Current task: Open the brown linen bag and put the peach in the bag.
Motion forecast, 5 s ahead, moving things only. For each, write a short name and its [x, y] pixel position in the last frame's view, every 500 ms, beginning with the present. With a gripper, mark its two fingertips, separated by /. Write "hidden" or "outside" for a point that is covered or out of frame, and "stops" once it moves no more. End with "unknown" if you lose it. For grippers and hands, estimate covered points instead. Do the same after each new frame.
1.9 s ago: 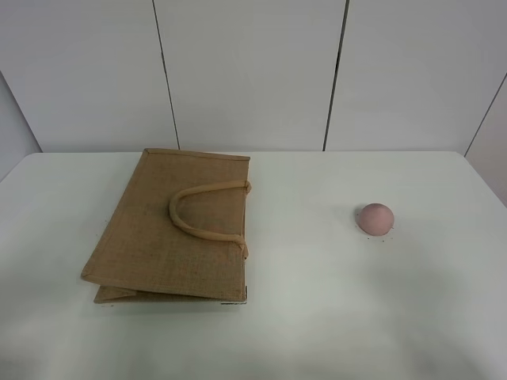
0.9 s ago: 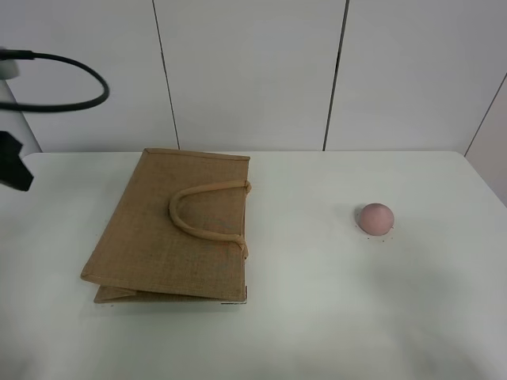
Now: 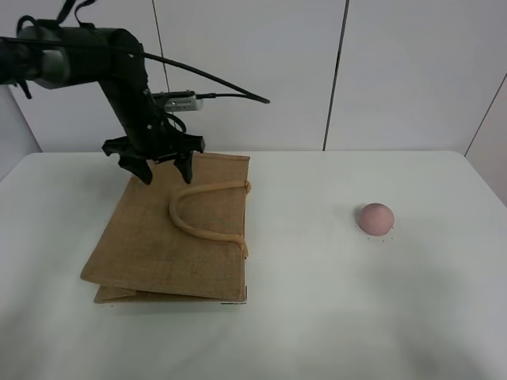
brown linen bag: [176, 229] [176, 229] [176, 229] [176, 229] [177, 231] [177, 230] [177, 227] [177, 217] [180, 214] [185, 215] [185, 215]
left gripper: [148, 184]/[189, 183] [156, 203]/[194, 204] [152, 207]/[189, 208] [155, 207]/[192, 206] [161, 222]/[194, 222] [167, 212]/[185, 213] [167, 169]/[175, 170] [144, 90]/[153, 91] [137, 66]/[145, 69] [142, 65]/[151, 67] [143, 65]/[152, 66]

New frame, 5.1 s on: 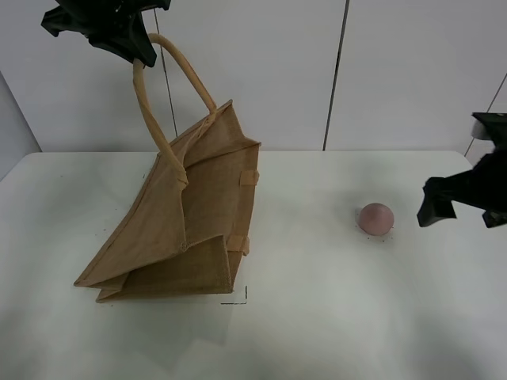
pink peach: [375, 219] [375, 219] [375, 219] [374, 208] [369, 169] [284, 128] [214, 150] [199, 177] [193, 195] [182, 217] [174, 218]
left gripper: [143, 65]/[152, 66] [143, 65]/[152, 66] [143, 65]/[152, 66] [143, 65]/[152, 66] [143, 64]/[151, 66] [137, 54]/[147, 56] stops
right gripper: [421, 226]/[487, 227] [366, 201]/[415, 198] [356, 213]/[402, 212] [356, 214]/[393, 211] [363, 176]/[378, 168] [279, 137]/[293, 127] [210, 155]/[221, 146] [195, 182]/[203, 172] [189, 199]/[198, 188] [182, 209]/[191, 195] [197, 187]/[209, 171]

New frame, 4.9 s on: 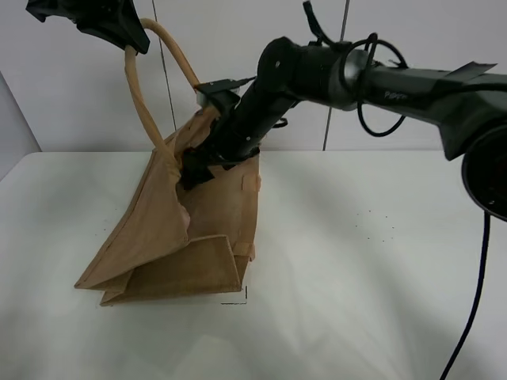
brown linen bag: [185, 215] [185, 215] [185, 215] [185, 215] [185, 215] [185, 215] [186, 217] [187, 220] [188, 229] [186, 232] [186, 233]
left gripper: [135, 51]/[146, 54] [135, 51]/[146, 54] [135, 51]/[146, 54] [135, 51]/[146, 54] [135, 51]/[146, 54] [135, 51]/[146, 54] [140, 59]/[150, 61] [146, 70]/[155, 73] [168, 122]/[181, 124] [186, 181]/[215, 184] [163, 175]/[198, 179]
right gripper: [185, 189]/[193, 172] [261, 177]/[294, 166] [325, 170]/[374, 163] [376, 168]/[430, 165] [441, 230]/[485, 229] outside outside outside outside outside outside

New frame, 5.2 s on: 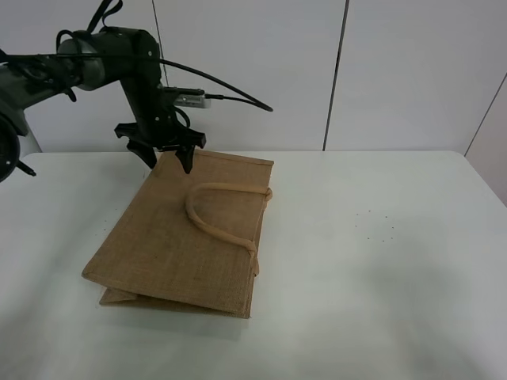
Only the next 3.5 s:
left gripper: [152, 169]/[188, 173] [90, 166]/[129, 164] [50, 174]/[92, 170] [0, 211]/[40, 207] outside outside outside outside

